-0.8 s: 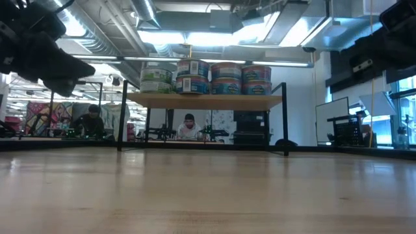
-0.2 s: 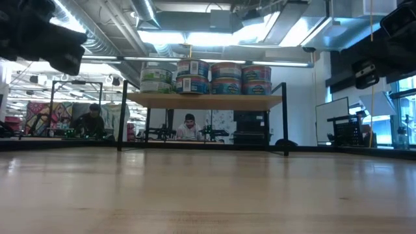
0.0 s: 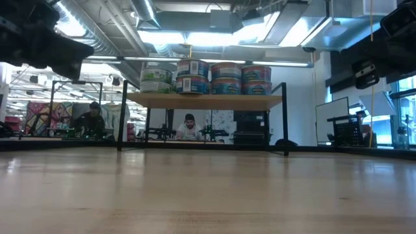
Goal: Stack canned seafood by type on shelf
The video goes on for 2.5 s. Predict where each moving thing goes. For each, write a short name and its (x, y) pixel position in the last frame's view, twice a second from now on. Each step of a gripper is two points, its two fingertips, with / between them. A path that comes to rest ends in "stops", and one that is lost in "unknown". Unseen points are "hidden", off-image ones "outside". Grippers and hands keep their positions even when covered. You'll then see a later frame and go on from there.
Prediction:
robot's left gripper: (93, 50)/(93, 50) (100, 46)/(100, 46) stops

